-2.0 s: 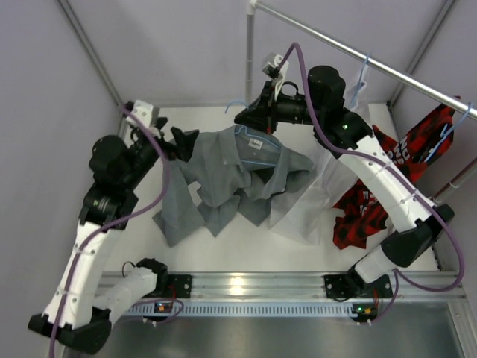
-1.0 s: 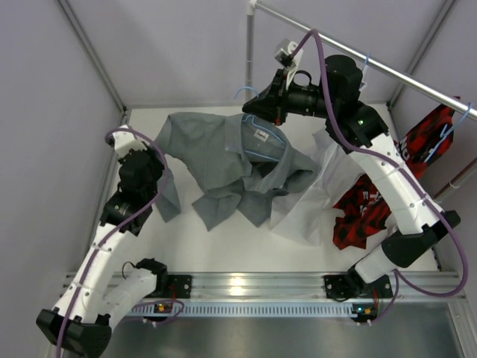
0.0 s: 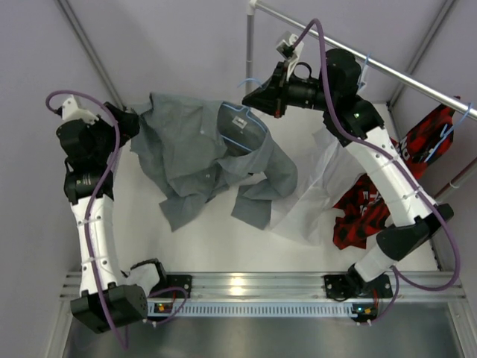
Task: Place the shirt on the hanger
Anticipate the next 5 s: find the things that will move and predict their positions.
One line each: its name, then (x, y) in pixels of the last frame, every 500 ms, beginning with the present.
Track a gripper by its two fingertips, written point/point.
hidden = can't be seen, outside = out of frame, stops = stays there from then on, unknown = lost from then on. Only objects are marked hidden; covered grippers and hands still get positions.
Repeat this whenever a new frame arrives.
grey shirt: (209, 157) (219, 162) (232, 179) (231, 180) (230, 177) stops
blue hanger: (238, 124) (233, 121) (243, 146) (242, 148) (244, 142) (244, 138) stops
robot's left gripper: (114, 130)/(136, 115) (155, 79)/(181, 110) (212, 101)/(213, 128) (224, 122)/(221, 142) (222, 136)/(222, 137) stops
robot's right gripper: (242, 102)/(242, 101) (225, 94)/(225, 94) (238, 125)/(238, 125) (236, 128)/(236, 127) (236, 122)/(236, 120) (248, 147)/(251, 129) (286, 136)/(293, 118) (284, 149)/(287, 133) (276, 152)/(276, 133) (268, 151)/(266, 138) (263, 145)/(263, 145)

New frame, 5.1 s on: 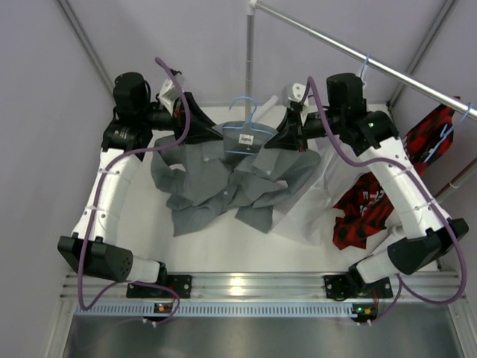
grey shirt: (230, 175) (232, 169) (213, 150) (230, 160) (256, 156) (263, 153) (273, 148) (268, 152) stops
blue hanger: (246, 137) (249, 126) (222, 95) (244, 98) (288, 88) (297, 65) (306, 55) (294, 64) stops
robot's left gripper: (224, 131)/(223, 136) (181, 90)/(198, 109) (56, 131)/(91, 111) (87, 143)/(119, 126) (131, 167)/(159, 157) (139, 174)/(167, 166) (148, 173)/(175, 167) (153, 173)/(180, 169) stops
robot's right gripper: (264, 146)/(263, 145) (266, 137)/(266, 136) (231, 112)/(232, 112) (250, 123)/(251, 123) (289, 117)/(290, 117) (287, 86)/(288, 87) (300, 74)/(301, 75) (288, 82)/(289, 82) (282, 81)/(283, 81) (279, 83)/(283, 84) (276, 79)/(306, 88)

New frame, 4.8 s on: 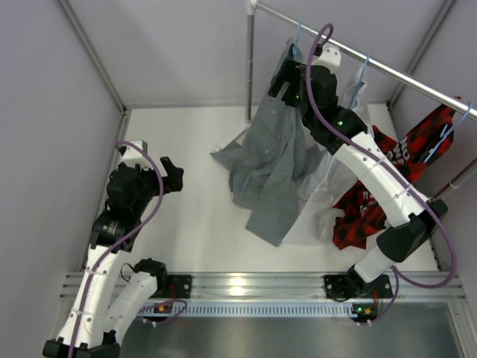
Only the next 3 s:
robot's left gripper: (154, 172)/(182, 169) (148, 173)/(175, 167) (131, 182)/(159, 171) (118, 189)/(148, 178) (118, 197)/(148, 187) (127, 199)/(156, 190) (132, 198)/(160, 191)
robot's right gripper: (274, 79)/(300, 88) (283, 80)/(315, 86) (308, 113)/(343, 106) (361, 153)/(399, 149) (346, 174)/(381, 170) (346, 180)/(381, 177) (344, 184)/(378, 181)

